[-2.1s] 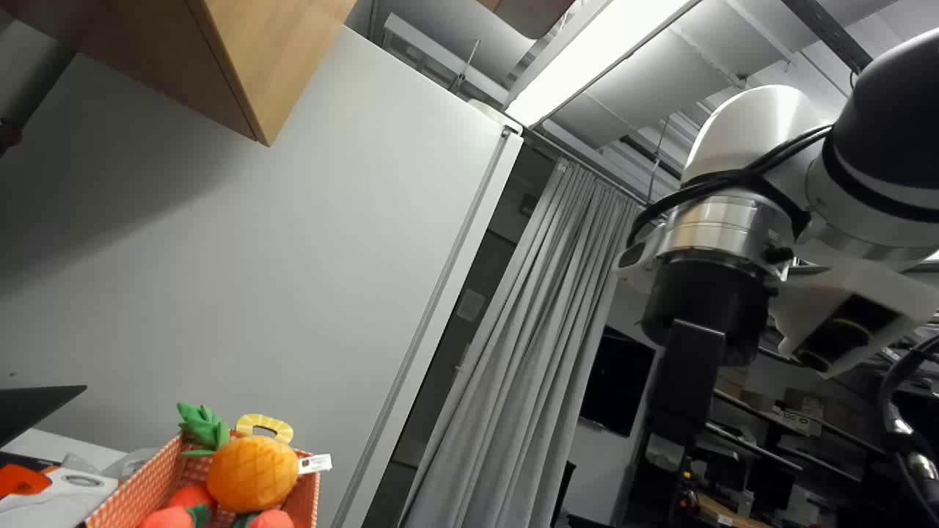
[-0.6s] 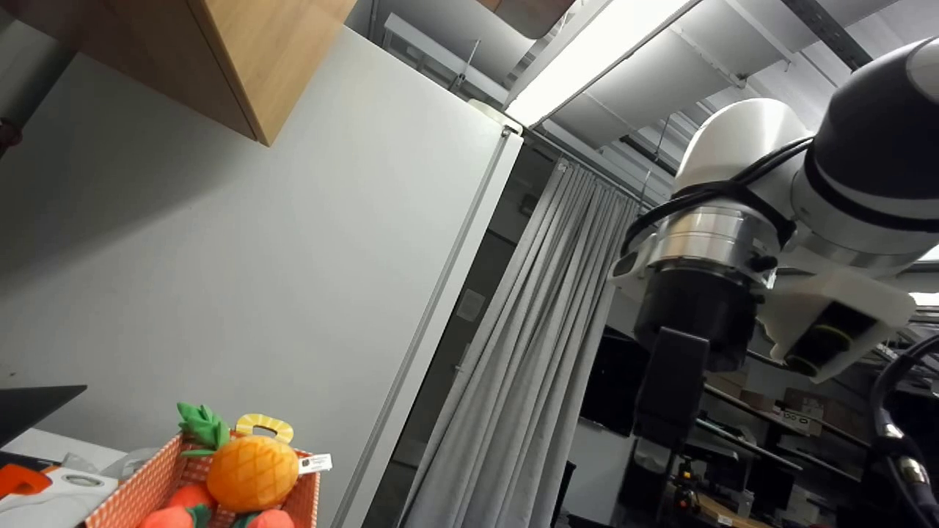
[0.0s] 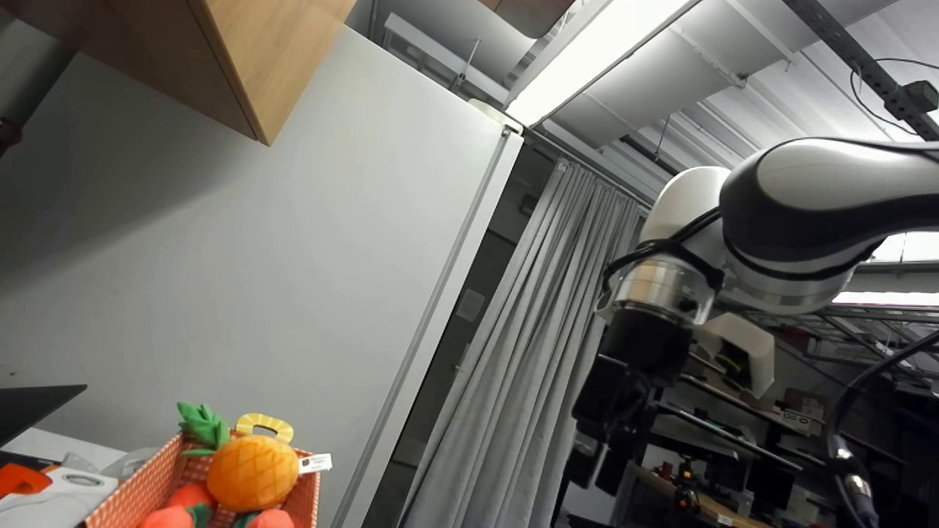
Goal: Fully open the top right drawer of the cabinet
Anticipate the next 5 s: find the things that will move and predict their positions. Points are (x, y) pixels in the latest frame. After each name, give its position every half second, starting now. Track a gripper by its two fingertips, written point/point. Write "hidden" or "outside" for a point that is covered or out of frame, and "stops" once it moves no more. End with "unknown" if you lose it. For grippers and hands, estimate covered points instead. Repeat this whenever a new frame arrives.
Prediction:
gripper: (605, 488)/(576, 480) (579, 497)/(542, 482) outside/(500, 520) outside outside outside outside outside outside outside outside

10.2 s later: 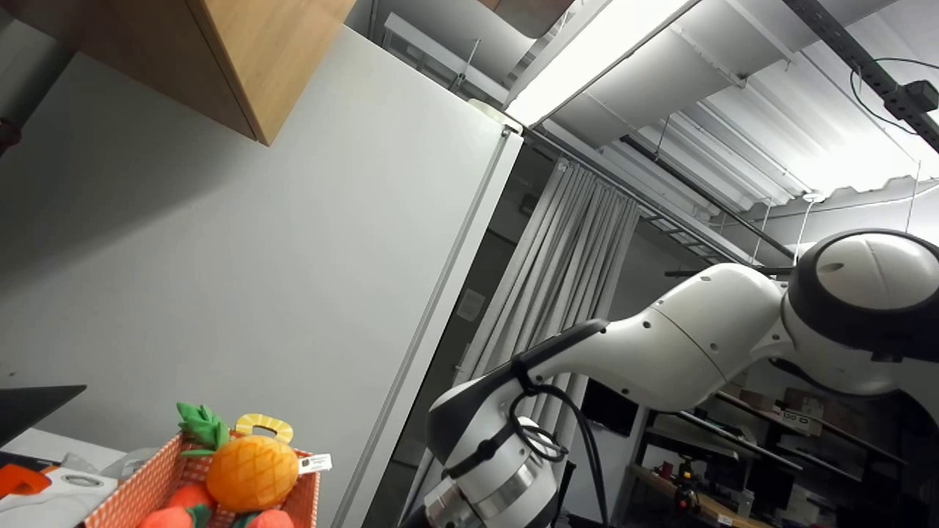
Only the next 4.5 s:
gripper: outside outside outside outside outside outside outside (485, 513)/(485, 513) (475, 481)/(475, 481) (471, 478)/(471, 478)

